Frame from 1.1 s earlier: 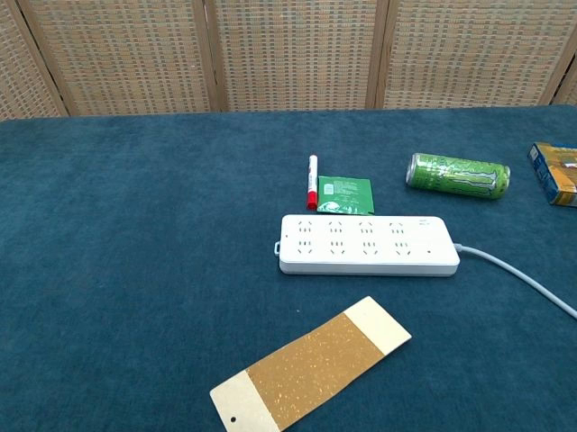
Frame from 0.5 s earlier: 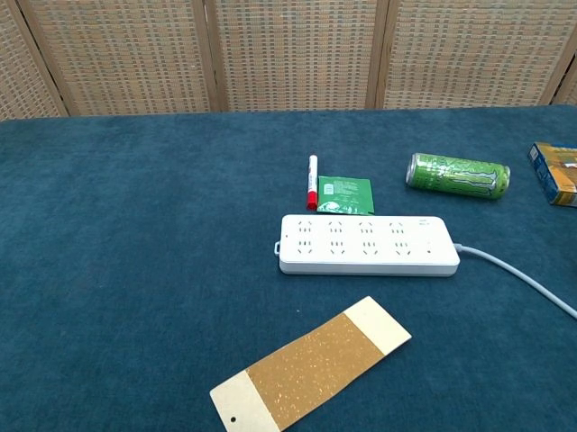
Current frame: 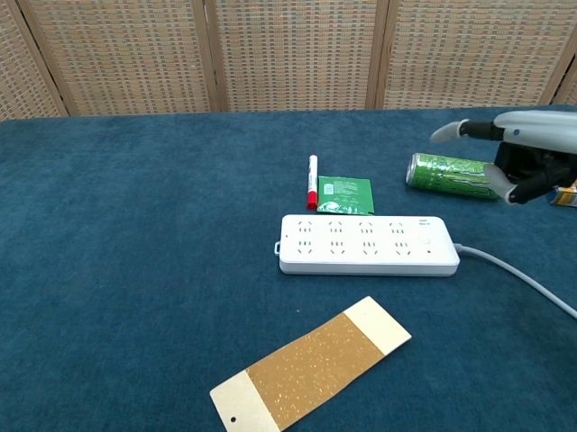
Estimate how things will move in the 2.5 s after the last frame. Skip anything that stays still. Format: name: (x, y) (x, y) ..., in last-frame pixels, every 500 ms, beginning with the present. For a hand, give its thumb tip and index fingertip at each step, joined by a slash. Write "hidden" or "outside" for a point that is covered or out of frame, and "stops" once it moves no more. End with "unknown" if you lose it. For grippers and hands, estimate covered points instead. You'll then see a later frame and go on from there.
robot hand: (488, 167)/(433, 139) (465, 198)/(422, 196) (461, 227)/(423, 231) (463, 235)/(426, 241) (459, 232)/(426, 242) (486, 154)/(441, 162)

